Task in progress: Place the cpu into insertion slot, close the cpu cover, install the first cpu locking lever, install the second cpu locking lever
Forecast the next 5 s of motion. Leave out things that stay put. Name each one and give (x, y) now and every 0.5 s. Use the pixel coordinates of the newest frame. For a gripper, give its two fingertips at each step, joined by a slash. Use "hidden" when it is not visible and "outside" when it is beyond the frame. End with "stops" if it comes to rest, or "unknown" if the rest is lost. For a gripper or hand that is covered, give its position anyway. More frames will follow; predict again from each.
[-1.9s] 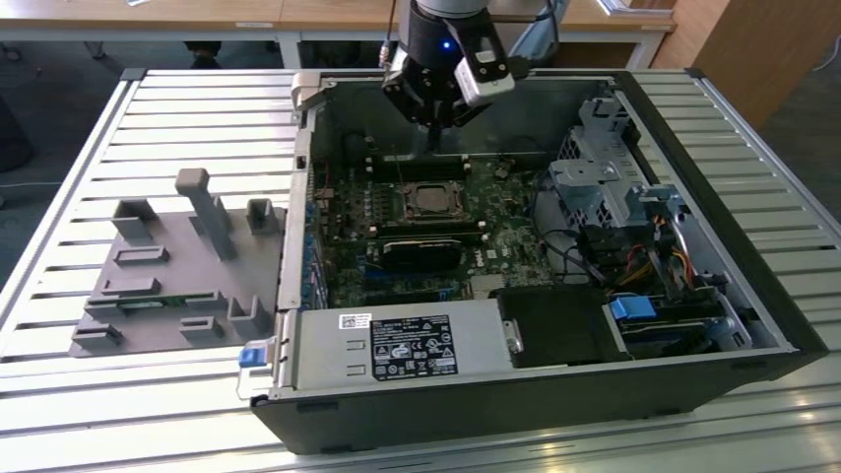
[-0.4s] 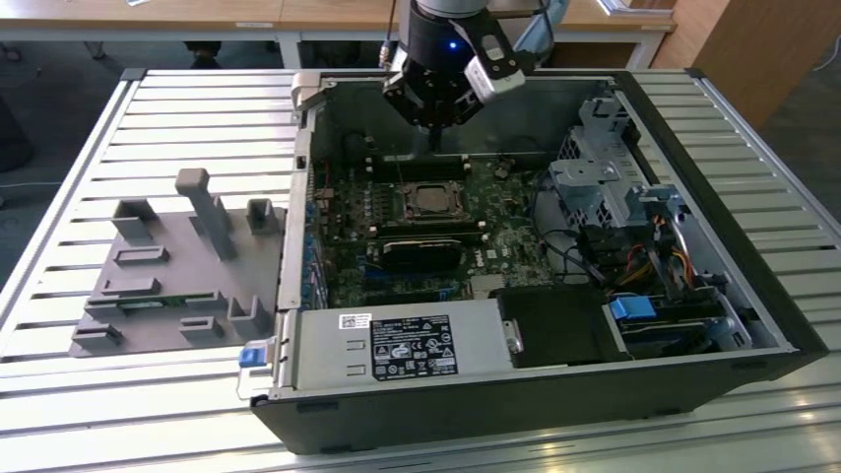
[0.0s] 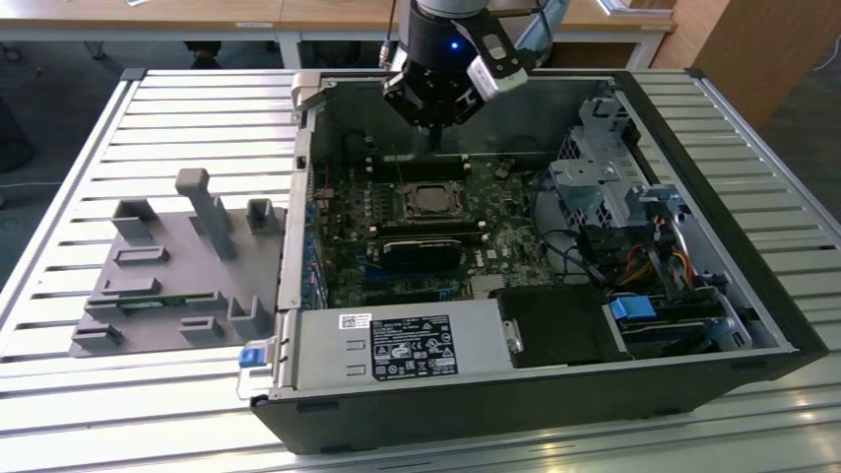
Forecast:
gripper: (431, 155)/(430, 155) (428, 156)/(428, 156) (422, 156)/(422, 156) (419, 157)/(418, 157) (412, 158)/(412, 158) (406, 162)/(406, 162) (402, 164)/(402, 164) (397, 167)/(396, 167) stops

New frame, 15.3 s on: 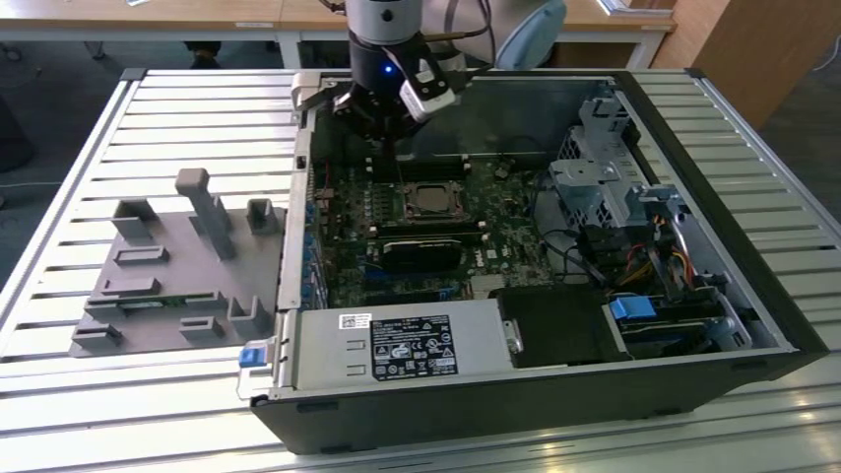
metal CPU locking lever: (399, 169) (401, 169) (406, 169) (416, 171) (426, 173) stops
gripper: (387, 165)/(387, 165) (390, 165)/(389, 165) (395, 165)/(395, 165) (402, 165)/(402, 165) (410, 166)/(409, 166) (414, 168)/(413, 168) (415, 170)/(415, 170) (419, 172)/(419, 172) stops

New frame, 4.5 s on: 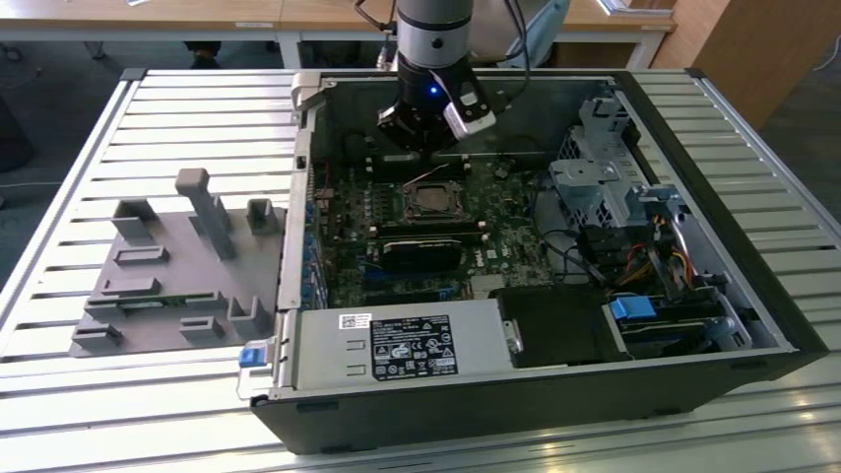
gripper: (423, 174)/(422, 174) (424, 174)/(423, 174) (425, 173)/(425, 173) (427, 173)/(427, 173) (430, 173)/(430, 173) (432, 173)/(431, 173) (434, 174)/(434, 174) (436, 175)/(436, 175) stops

